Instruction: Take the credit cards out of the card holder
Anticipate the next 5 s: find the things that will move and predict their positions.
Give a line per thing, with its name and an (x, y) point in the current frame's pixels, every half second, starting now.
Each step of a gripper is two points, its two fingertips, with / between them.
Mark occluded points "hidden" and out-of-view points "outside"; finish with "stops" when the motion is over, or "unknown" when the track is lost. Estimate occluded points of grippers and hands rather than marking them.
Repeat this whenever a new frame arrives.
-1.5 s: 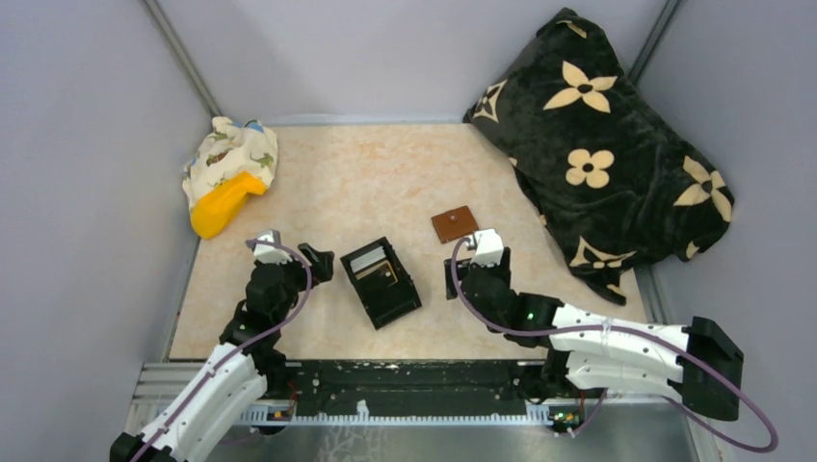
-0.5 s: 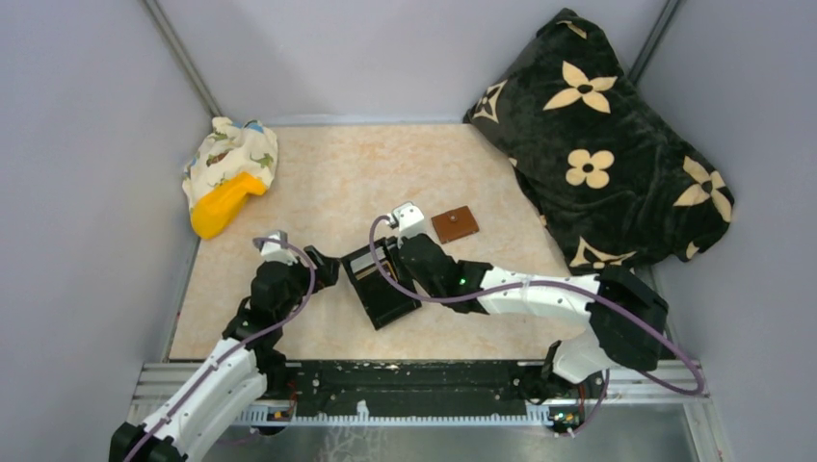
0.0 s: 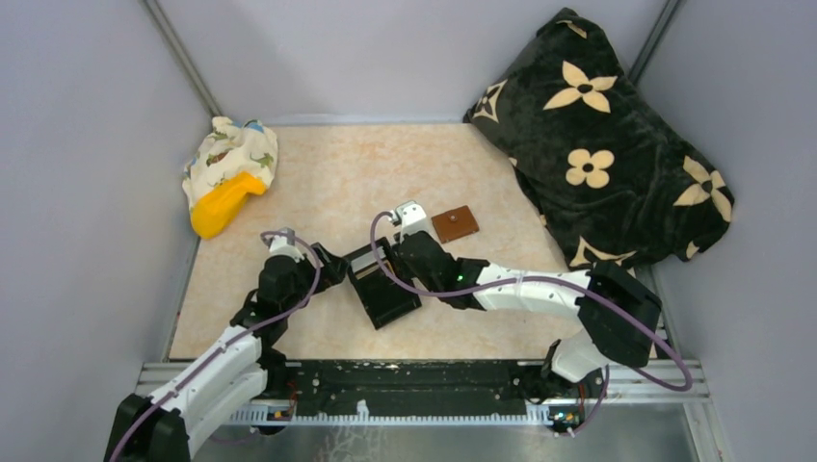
black card box: (380, 282) (380, 282) (380, 281) (380, 281) (379, 278) (377, 274) (374, 257) (370, 239) (368, 223) stops
robot's left gripper: (322, 271)/(348, 261) (334, 260)/(358, 249) (347, 258)/(370, 247) (354, 243)/(378, 231) (336, 232)/(362, 220) (327, 262)/(351, 249) (318, 261)/(342, 248) (313, 265)/(338, 251) (313, 265)/(339, 251) (335, 274)/(359, 264) (337, 275)/(360, 268)
robot's right gripper: (403, 249)/(403, 249) (416, 257)/(416, 257) (424, 272)/(424, 272) (409, 316)/(409, 316) (388, 322)/(388, 322) (379, 318)/(379, 318) (374, 295)/(374, 295) (371, 267)/(371, 267) (397, 276)/(397, 276) (451, 231)/(464, 230) (439, 211)/(453, 209)

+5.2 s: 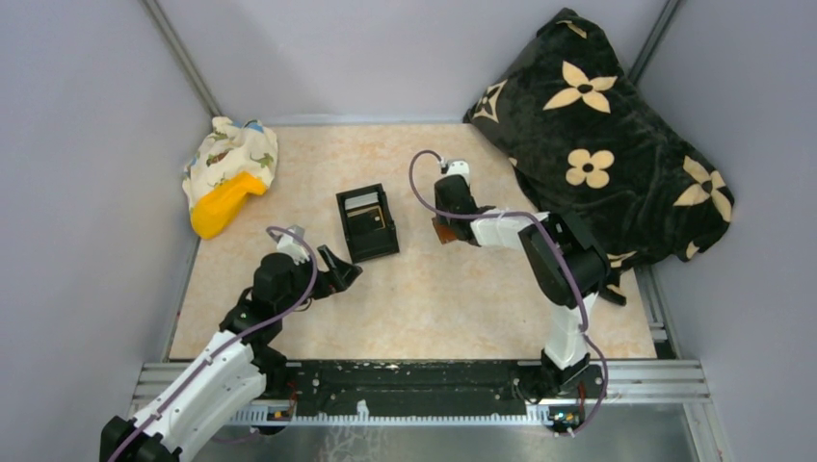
brown leather card holder: (454, 225) (451, 274) (452, 289) (449, 285) (446, 282) (446, 281) (446, 281) (441, 277) (436, 275) (432, 281) (427, 283)
robot's left gripper: (337, 276)/(361, 269) (341, 278)/(365, 272) (344, 278)/(368, 272) (345, 278)/(368, 272) (344, 280)/(368, 274) (344, 280)/(367, 274) (344, 281)/(368, 275) (349, 280)/(372, 276) (373, 289)/(393, 289) (420, 298)/(420, 298) (434, 298)/(434, 298)
robot's right gripper: (443, 213)/(454, 212) (443, 259)/(447, 258) (446, 283)/(464, 276) (448, 285)/(464, 279) (442, 278)/(456, 271) (441, 269)/(450, 265) (445, 269)/(445, 269) (441, 269)/(441, 269) (438, 262)/(438, 262) (434, 268)/(434, 268) (429, 271)/(429, 271)

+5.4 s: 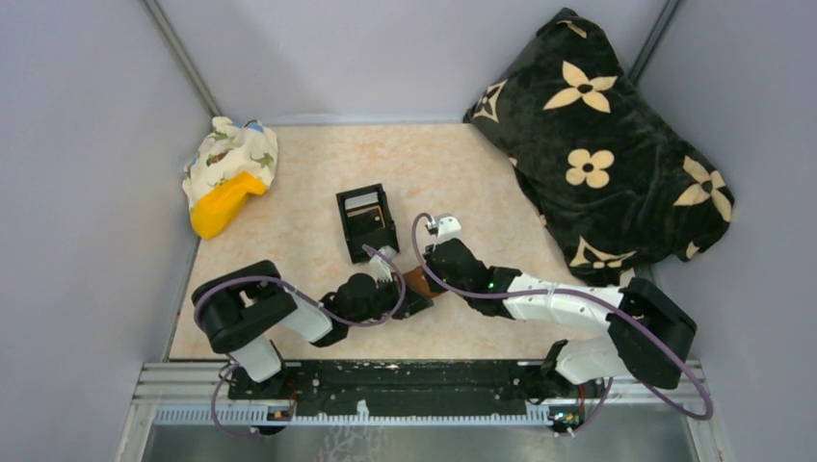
robot's left gripper: (433, 301)/(433, 301) (432, 299)/(433, 299) (389, 267)/(408, 266) (345, 261)/(374, 254) (353, 262)/(384, 259) (403, 266)/(424, 291) (417, 262)/(425, 292) (423, 264)/(428, 292) (427, 270)/(430, 286) (432, 276)/(435, 291) (434, 282)/(434, 282)
robot's right gripper: (425, 272)/(425, 272) (432, 278)/(432, 278) (430, 287)/(430, 287) (404, 305)/(404, 305) (441, 306)/(441, 306) (448, 295)/(448, 295) (434, 296)/(434, 296) (430, 296)/(430, 296) (434, 298)/(434, 298) stops

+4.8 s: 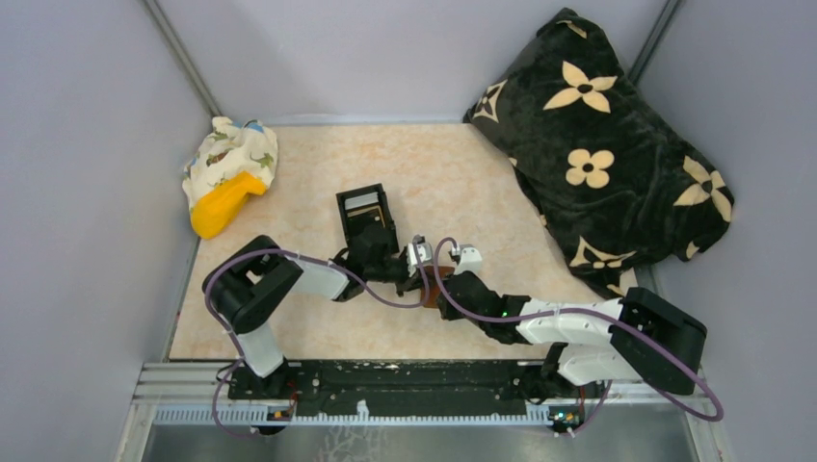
brown leather card holder: (438, 287) (432, 283) (422, 281) (412, 287) stops
robot's left gripper: (434, 282)/(434, 282) (425, 281)/(425, 281) (416, 268)/(417, 268) (414, 266)/(420, 281) (397, 259)/(410, 268) (388, 271)/(408, 281) (378, 271)/(402, 277) (349, 271)/(375, 264) (318, 278)/(340, 260) stops
robot's right gripper: (437, 299)/(437, 299) (436, 296)/(436, 296) (437, 296)/(437, 296) (447, 299)/(447, 299) (437, 282)/(447, 280) (432, 267)/(432, 267) (419, 291)/(419, 291) (399, 299)/(417, 287) (392, 306)/(409, 291) (401, 301)/(411, 292) (403, 292)/(414, 284)

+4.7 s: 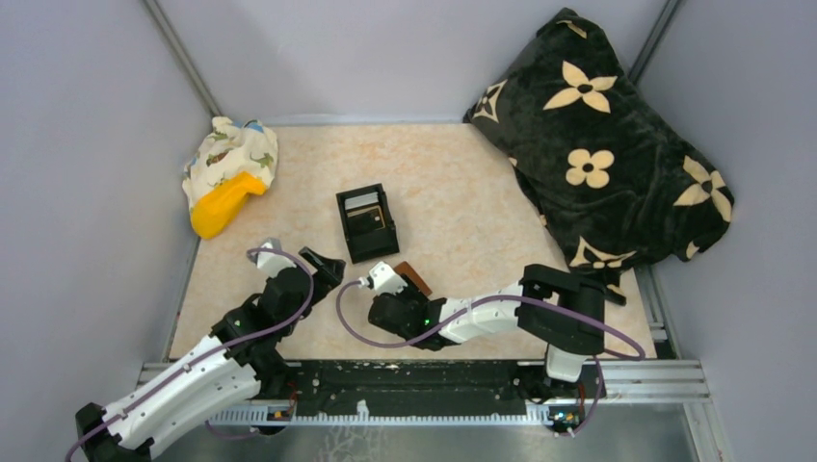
brown leather card holder: (407, 285) (407, 283) (407, 282) (409, 281) (412, 280) (414, 279) (416, 278) (424, 278) (433, 280) stops
robot's left gripper: (320, 279)/(342, 262) (321, 279)/(344, 263) (322, 281)/(344, 264) (322, 282)/(344, 266) (322, 282)/(344, 266) (322, 282)/(344, 266) (332, 276)/(355, 263) (359, 279)/(383, 269) (379, 268)/(402, 261) (420, 273)/(443, 270) (412, 282)/(437, 279)
robot's right gripper: (401, 301)/(411, 292) (408, 281)/(417, 276) (401, 289)/(423, 272) (400, 297)/(420, 281) (404, 289)/(408, 286) (415, 280)/(415, 280) (418, 273)/(418, 273) (446, 273)/(446, 273) (460, 281)/(460, 281) stops

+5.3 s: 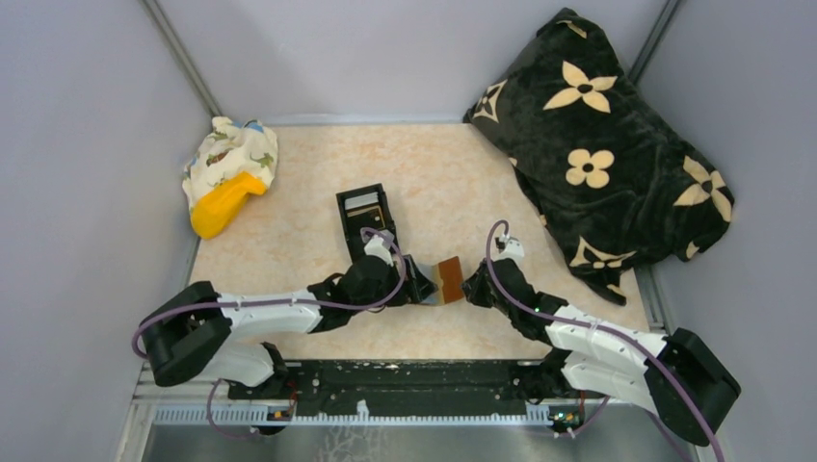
robot's left gripper: (412, 289)/(437, 286) (414, 293)/(439, 290) (420, 292)/(445, 289) (419, 289)/(444, 286) (453, 276)/(478, 274) (457, 282)/(481, 280) (453, 282)/(478, 281) (447, 281)/(471, 280) (431, 280)/(457, 278) (430, 284)/(456, 283) (448, 289)/(473, 288)
robot's right gripper: (463, 285)/(463, 285) (464, 288)/(464, 288) (466, 291)/(478, 294) (474, 277)/(483, 279) (473, 280)/(481, 281) (485, 278)/(489, 279) (478, 286)/(478, 286) (469, 285)/(469, 285) (467, 283)/(467, 283) (465, 278)/(465, 278) (469, 274)/(469, 274)

